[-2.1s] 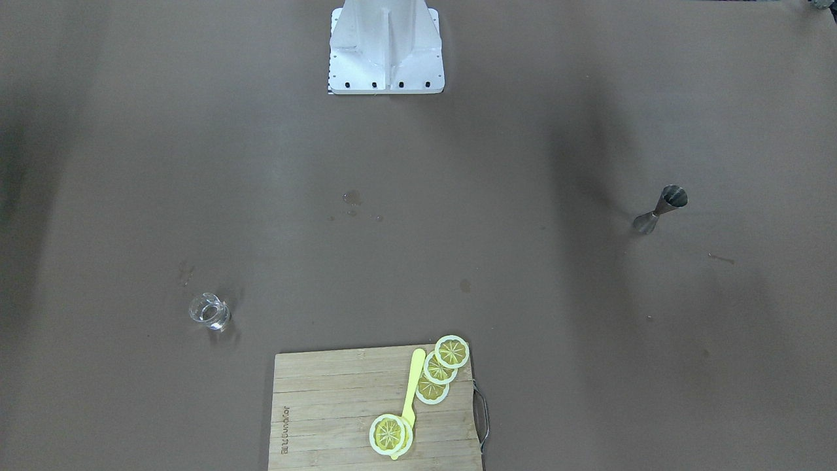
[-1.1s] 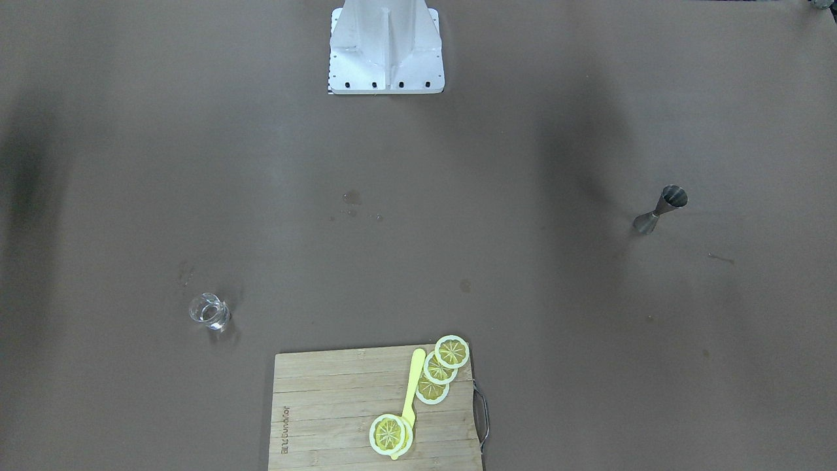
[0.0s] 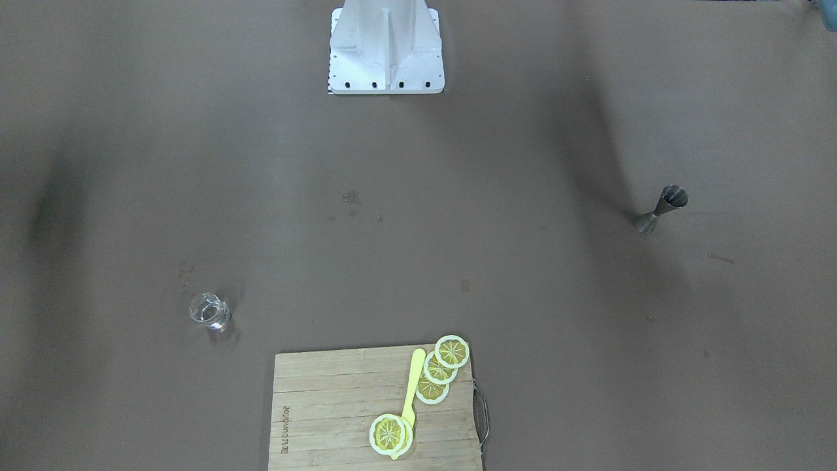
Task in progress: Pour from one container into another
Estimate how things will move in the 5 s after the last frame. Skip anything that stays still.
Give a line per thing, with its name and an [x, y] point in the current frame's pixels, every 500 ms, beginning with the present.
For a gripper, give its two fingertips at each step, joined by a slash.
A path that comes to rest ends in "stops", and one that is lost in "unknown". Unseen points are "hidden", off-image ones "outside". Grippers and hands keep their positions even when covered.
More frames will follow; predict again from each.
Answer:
robot's left gripper: outside outside/[829, 157] outside/[813, 170] outside/[774, 178] [795, 183]/[737, 171] [751, 176]/[698, 160] [707, 173]/[659, 158] [691, 166]/[645, 154] [685, 166]/[640, 156] [681, 175]/[636, 172] [679, 177]/[634, 175]
robot's right gripper: outside outside outside [1, 306]/outside [28, 301]/outside [66, 294]/[30, 344] [88, 289]/[56, 341] [109, 291]/[81, 345] [155, 281]/[135, 331] [173, 288]/[152, 337] [190, 294]/[169, 342]

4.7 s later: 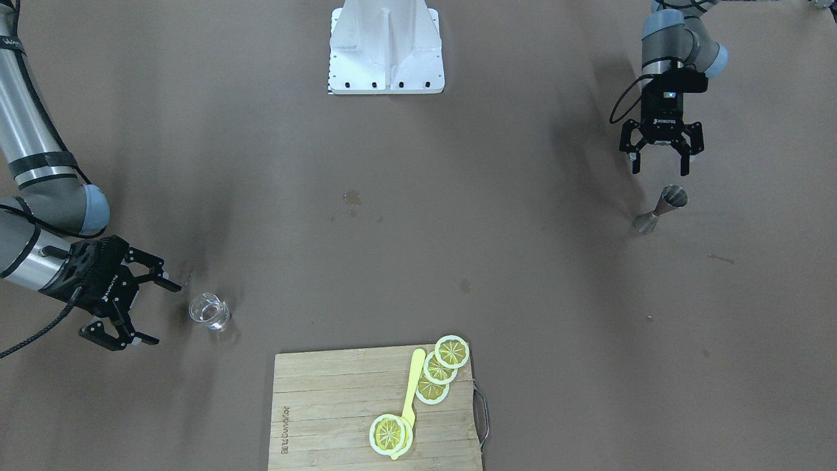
steel double-cone jigger: [659, 209] [659, 209] [659, 209] [659, 209] [659, 209] [659, 209] [659, 209] [656, 207] [652, 204] [628, 203] [582, 203]
robot's left gripper: [682, 176]/[637, 174] [677, 179]/[633, 178] [684, 191]/[640, 194] [692, 205]/[649, 213] [691, 211]/[653, 219] [683, 214]/[647, 222] [679, 218]/[648, 225] [670, 223]/[656, 226] [662, 222]/[653, 224] [643, 214]/[633, 215] [598, 216]/[587, 215]
robot's right gripper: [179, 292]/[158, 340] [194, 293]/[174, 340] [209, 288]/[191, 334] [212, 284]/[197, 329] [212, 279]/[199, 324] [207, 278]/[196, 325] [209, 284]/[198, 331] [214, 293]/[202, 341] [218, 294]/[207, 340] [220, 294]/[210, 337] [219, 295]/[210, 333]

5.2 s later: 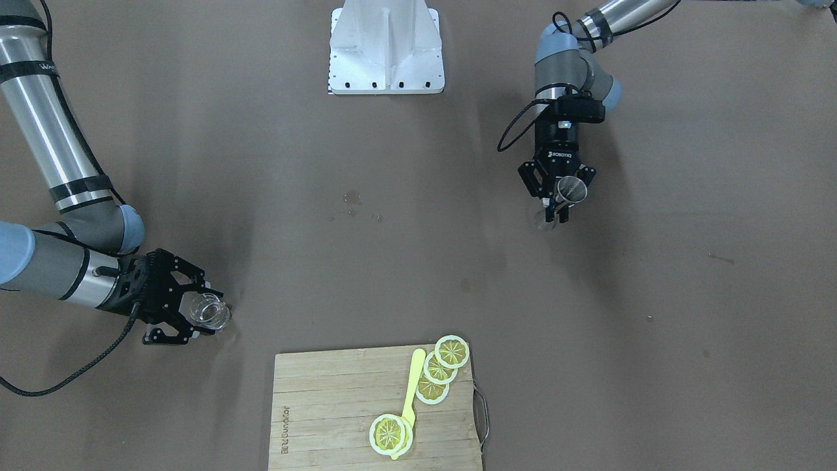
small clear glass cup: [211, 311] [196, 317] [181, 323] [173, 309] [171, 277] [170, 245] [200, 229] [229, 212] [253, 192] [283, 185] [315, 182]
steel double-cone jigger: [561, 203] [520, 217] [480, 231] [453, 238] [439, 237] [425, 237] [421, 234] stops
robot's left gripper: [564, 223]/[553, 222] [526, 233]/[514, 232] [479, 254]/[467, 253] [452, 263]/[440, 261] [437, 263]/[425, 261] [430, 260]/[418, 258] [424, 257]/[412, 254] stops
robot's right gripper: [220, 298]/[212, 332] [212, 308]/[205, 334] [196, 316]/[188, 343] [189, 313]/[179, 343] [194, 277]/[183, 309] [190, 237]/[179, 269] [214, 225]/[203, 256] [246, 205]/[234, 235] [267, 185]/[255, 215] [300, 187]/[290, 215] [319, 181]/[311, 209]

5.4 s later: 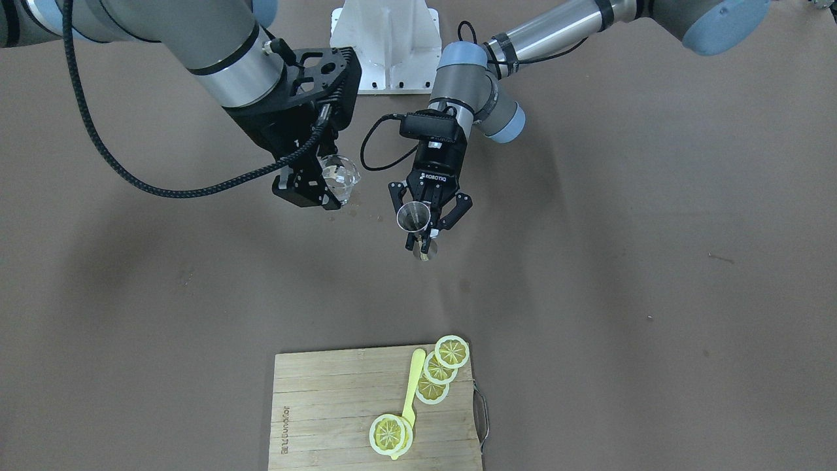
small clear glass cup: [339, 179] [348, 181] [357, 183] [361, 187] [364, 192] [364, 196] [365, 201] [367, 205] stops
robot's left gripper: [422, 254]/[410, 251] [428, 255]/[416, 253] [426, 255]/[414, 252] [415, 253]/[403, 251] [410, 251]/[399, 248] [410, 249]/[399, 246] stops
robot's right gripper: [342, 179]/[335, 207] [356, 182]/[351, 210] [355, 181]/[352, 210] [361, 186]/[359, 215] [361, 188]/[358, 217] [360, 192]/[357, 221] [362, 197]/[359, 227] [367, 204]/[365, 234] [365, 204]/[363, 234] [369, 202]/[366, 232] [368, 197]/[366, 227]

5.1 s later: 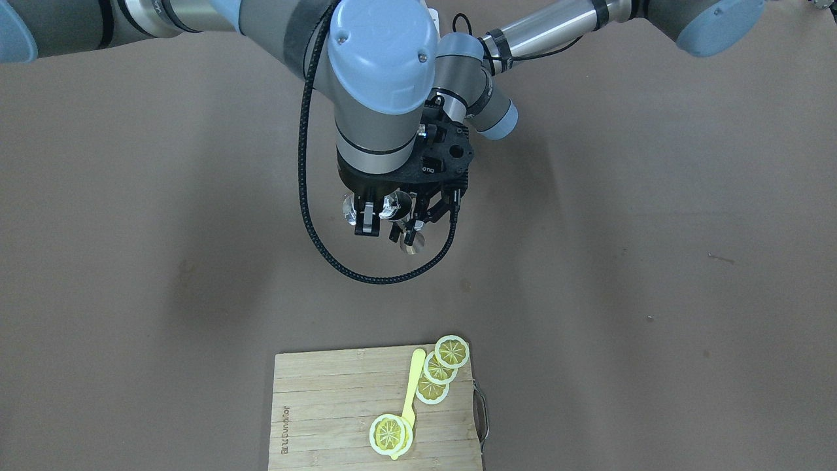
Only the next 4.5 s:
small clear glass cup: [370, 207] [363, 205] [357, 203] [358, 203] [365, 200] [359, 200] [326, 202] [287, 200] [238, 190] [212, 184]
steel double-cone jigger: [403, 221] [402, 221] [402, 221] [402, 221] [403, 221] [411, 218] [438, 209] [483, 206] [557, 210] [596, 212]
robot's left gripper: [406, 246]/[394, 243] [406, 246]/[394, 243] [406, 246]/[394, 243] [406, 245]/[394, 242] [406, 246]/[394, 243] [406, 244]/[395, 241] [429, 232]/[417, 229] [485, 231]/[473, 228] [550, 233]/[537, 230] [628, 230]/[615, 226]
robot's right gripper: [368, 196]/[366, 226] [361, 188]/[359, 219] [353, 187]/[351, 218] [353, 188]/[352, 220] [362, 187]/[361, 219] [364, 186]/[363, 219] [338, 195]/[338, 228] [285, 197]/[282, 230] [238, 184]/[235, 214] [208, 182]/[206, 209]

